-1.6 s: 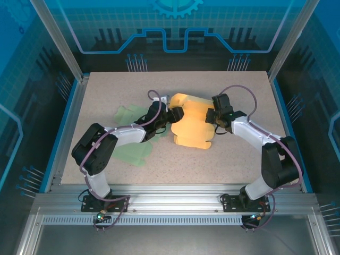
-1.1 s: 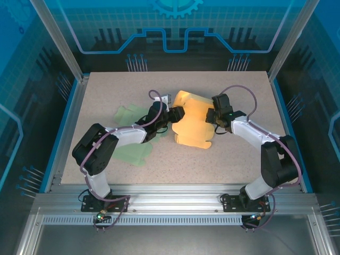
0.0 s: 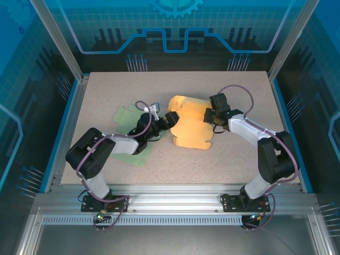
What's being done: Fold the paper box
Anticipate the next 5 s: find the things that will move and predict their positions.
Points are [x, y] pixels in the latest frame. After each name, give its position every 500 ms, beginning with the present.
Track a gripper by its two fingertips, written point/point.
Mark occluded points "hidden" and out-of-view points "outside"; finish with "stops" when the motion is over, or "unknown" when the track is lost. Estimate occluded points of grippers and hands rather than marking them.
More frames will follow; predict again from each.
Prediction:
robot's left gripper: [169, 118]/[178, 114] [172, 113]/[181, 110] [173, 113]/[181, 111] [180, 111]/[188, 111] [180, 110]/[188, 110] [167, 112]/[176, 113] [137, 99]/[150, 98] [152, 101]/[163, 101] [159, 108]/[168, 108] [163, 114]/[170, 113] [170, 118]/[176, 117]

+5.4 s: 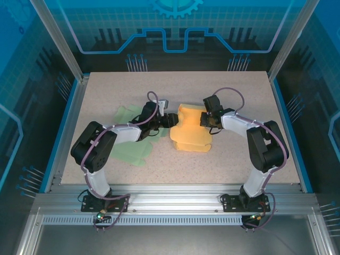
yellow paper box: [191, 128] [190, 127] [189, 127] [186, 128] [183, 130] [182, 132] [182, 134] [181, 134] [179, 135] [176, 140] [174, 142]
green flat paper box blanks: [138, 134] [138, 134] [138, 134] [135, 134] [131, 133] stops
robot's left gripper: [171, 118]/[178, 118] [178, 114]/[182, 115] [179, 112]/[179, 112] [173, 108]/[173, 108] [170, 108]/[171, 108] [171, 110]/[180, 111] [161, 109]/[174, 111] [162, 121]/[173, 123] [167, 120]/[170, 121] [161, 125]/[162, 125] [160, 127]/[161, 126]
robot's right gripper: [206, 121]/[207, 121] [205, 121]/[206, 121] [205, 122]/[206, 122] [200, 122]/[200, 123] [196, 123]/[197, 123] [198, 124]/[199, 124] [197, 126]/[198, 126] [196, 126]/[197, 126] [197, 129]/[198, 129] [191, 133]/[192, 133] [189, 134]/[190, 135]

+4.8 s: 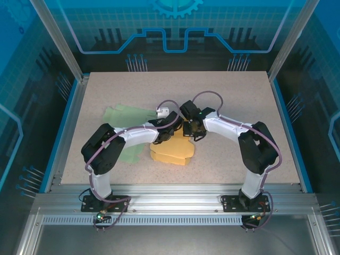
yellow paper box: [174, 142] [173, 143] [173, 143] [179, 146] [191, 149] [203, 145] [206, 140] [195, 134] stops
robot's left gripper: [160, 125]/[161, 125] [160, 127]/[161, 126] [159, 127]/[162, 126] [156, 123]/[173, 118] [136, 123]/[153, 115] [130, 127]/[146, 119] [132, 126]/[147, 118] [133, 125]/[147, 117] [133, 126]/[148, 117] [146, 123]/[159, 120] [159, 130]/[168, 131]
robot's right gripper: [190, 134]/[191, 134] [189, 134]/[190, 134] [190, 134]/[190, 134] [193, 135]/[194, 135] [197, 136]/[198, 136] [213, 136]/[214, 136] [213, 134]/[214, 133] [204, 126]/[206, 123] [192, 122]/[199, 114] [194, 106]/[215, 97] [227, 128]/[249, 131]

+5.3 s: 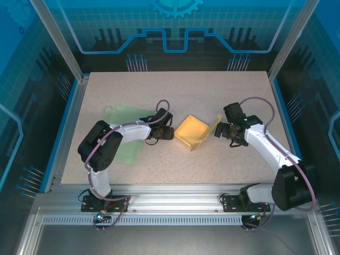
yellow paper box: [195, 132] [195, 128] [196, 124] [197, 121] [197, 121] [196, 120] [195, 119] [192, 117] [189, 111] [187, 107] [187, 112]
robot's left gripper: [161, 134]/[170, 134] [168, 137]/[177, 138] [189, 146]/[198, 150] [172, 118]/[184, 121] [170, 105]/[180, 109] [175, 104]/[183, 109] [181, 107]/[183, 108] [181, 105]/[181, 106] [177, 98]/[177, 98] [174, 102]/[174, 102] [175, 109]/[175, 109]
robot's right gripper: [221, 134]/[240, 140] [213, 129]/[230, 136] [208, 110]/[223, 115] [229, 112]/[246, 118] [225, 120]/[238, 124] [212, 117]/[225, 117] [212, 116]/[215, 116] [210, 110]/[211, 110] [205, 95]/[206, 95] [201, 98]/[202, 98] [202, 104]/[202, 104]

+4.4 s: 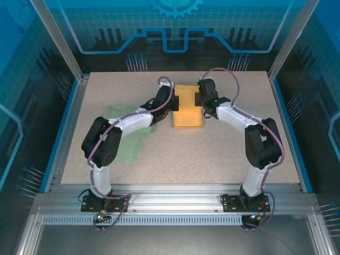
yellow paper box: [188, 106] [187, 111] [187, 116] [187, 120] [186, 123] [186, 125] stops
robot's left gripper: [174, 99]/[175, 99] [175, 108]/[175, 108] [174, 113]/[174, 113] [172, 120]/[177, 120] [166, 120]/[172, 121] [161, 112]/[168, 115] [161, 123]/[169, 129] [164, 118]/[169, 121] [164, 118]/[169, 120] [169, 116]/[170, 116] [171, 119]/[171, 119]
robot's right gripper: [202, 95]/[202, 95] [202, 104]/[202, 104] [201, 110]/[202, 110] [201, 115]/[202, 115] [201, 118]/[201, 118] stops

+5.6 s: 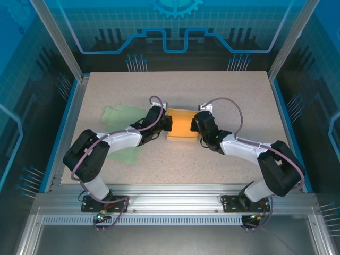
robot's left gripper: [170, 119]/[170, 119] [169, 122]/[170, 122] [165, 131]/[174, 131] [157, 135]/[171, 136] [152, 116]/[165, 116] [173, 122]/[181, 121] [176, 122]/[182, 121] [176, 122]/[182, 121] [173, 117]/[181, 116] [165, 119]/[174, 117] [165, 120]/[167, 120]
robot's right gripper: [197, 117]/[198, 117] [196, 122]/[196, 122] [194, 128]/[195, 128] [193, 130]/[194, 130] [193, 130]/[194, 130] [191, 132]/[197, 131] [187, 134]/[206, 131] [199, 119]/[217, 121] [193, 122]/[204, 123] [192, 125]/[201, 126] [190, 125]/[199, 128]

